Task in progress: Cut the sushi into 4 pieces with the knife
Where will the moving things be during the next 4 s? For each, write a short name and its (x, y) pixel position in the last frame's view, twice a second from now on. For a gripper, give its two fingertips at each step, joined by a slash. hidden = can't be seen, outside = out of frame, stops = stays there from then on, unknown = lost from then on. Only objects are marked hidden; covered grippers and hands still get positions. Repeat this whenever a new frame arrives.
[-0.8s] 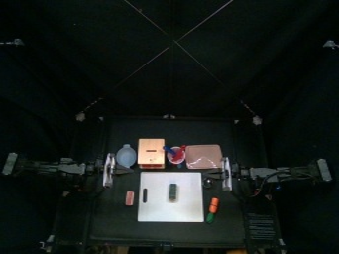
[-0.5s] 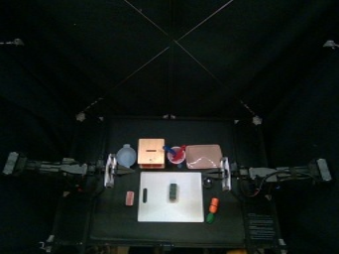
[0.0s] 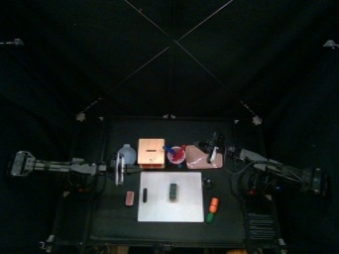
robot's right gripper: (194, 141)/(194, 140) (186, 137)/(189, 131) (178, 144)/(181, 135) (178, 147)/(180, 138) (178, 153)/(179, 142) (180, 152)/(181, 141) (181, 150)/(181, 145) (179, 152)/(179, 145) (178, 152)/(179, 144)

